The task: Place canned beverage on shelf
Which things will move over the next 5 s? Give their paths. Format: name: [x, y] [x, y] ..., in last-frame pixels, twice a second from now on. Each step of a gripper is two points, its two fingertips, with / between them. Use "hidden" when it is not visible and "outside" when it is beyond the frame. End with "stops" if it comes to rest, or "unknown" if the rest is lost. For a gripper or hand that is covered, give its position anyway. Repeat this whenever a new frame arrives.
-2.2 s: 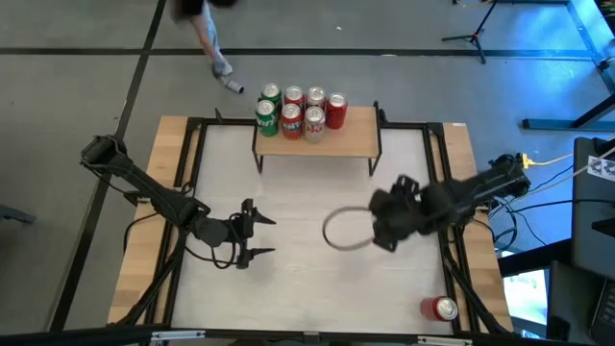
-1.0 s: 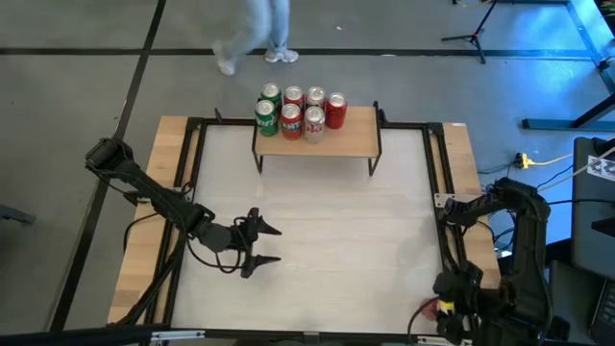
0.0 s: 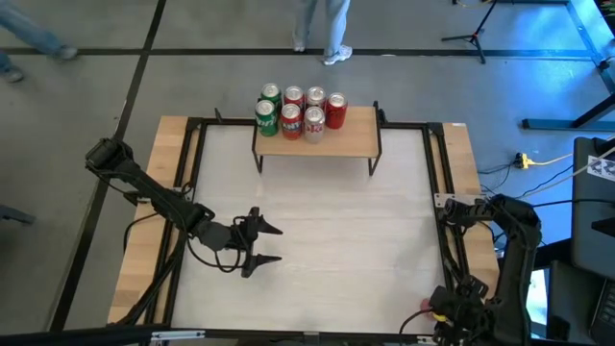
red soda can: [438, 309] [438, 309] [437, 305] [405, 286] [371, 266] hidden hidden hidden [341, 230] stops
robot's right gripper: [438, 320]/[450, 298] [440, 317]/[452, 296] [436, 316]/[444, 296] [416, 307]/[420, 287] [375, 274]/[375, 254] [347, 249]/[344, 230] [343, 237]/[339, 216] [343, 238]/[339, 216] [354, 246]/[354, 222] [357, 233]/[365, 211] [340, 233]/[350, 214]

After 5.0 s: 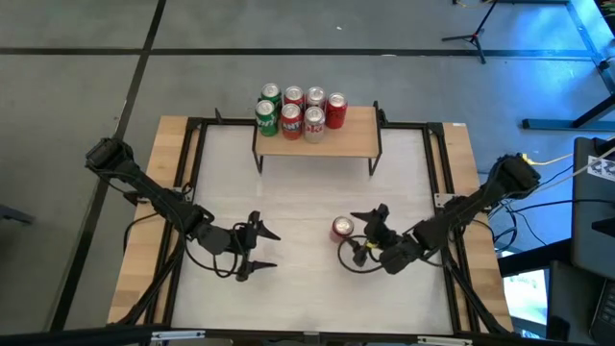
red soda can: [341, 230] [341, 230] [339, 230] [338, 224] [340, 192] [342, 160] [342, 140] [339, 133] stops
robot's left gripper: [281, 240]/[277, 265] [281, 240]/[277, 265] [281, 240]/[277, 265] [281, 240]/[277, 265] [281, 241]/[277, 265] [283, 240]/[278, 264] [288, 225]/[285, 249] [290, 216]/[289, 240] stops
robot's right gripper: [340, 233]/[350, 214] [335, 233]/[347, 215] [331, 229]/[342, 213] [330, 236]/[337, 218] [332, 208]/[337, 188] [337, 164]/[341, 145] [338, 142]/[341, 124] [335, 134]/[339, 117] [334, 129]/[342, 107] [335, 129]/[342, 107] [343, 121]/[351, 100]

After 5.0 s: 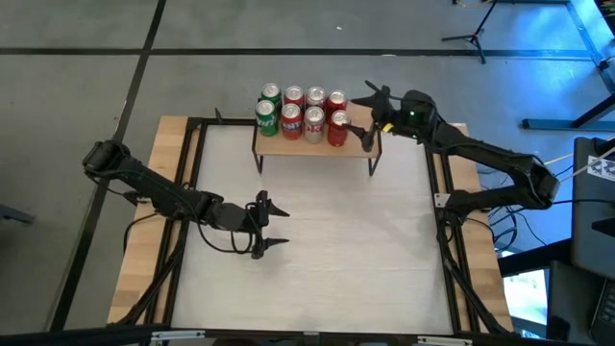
robot's left gripper: [290, 216]/[289, 240] [290, 216]/[289, 240] [291, 215]/[290, 238] [291, 215]/[290, 238] [294, 209]/[295, 233] [293, 197]/[296, 216] [295, 202]/[295, 203] [281, 203]/[281, 203] [256, 195]/[256, 195] [246, 192]/[246, 192] [245, 191]/[245, 191]
robot's right gripper: [343, 121]/[351, 100] [349, 141]/[356, 121] [347, 129]/[358, 111] [347, 123]/[358, 105] [356, 146]/[365, 126] [349, 178]/[352, 161] [361, 184]/[362, 179] [369, 182]/[369, 181] [367, 187]/[367, 187] [374, 188]/[374, 188] [391, 183]/[391, 183]

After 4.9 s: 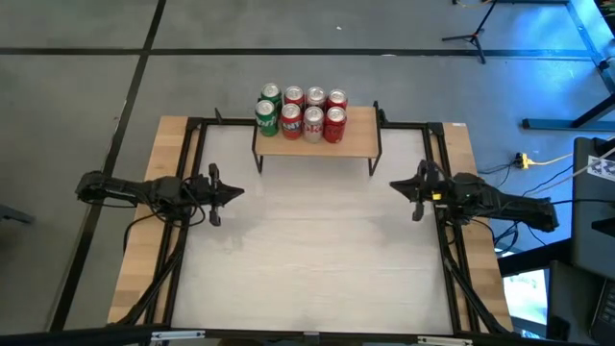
robot's left gripper: [245, 191]/[245, 191] [245, 194]/[245, 194] [245, 203]/[245, 203] [246, 191]/[246, 191] stops

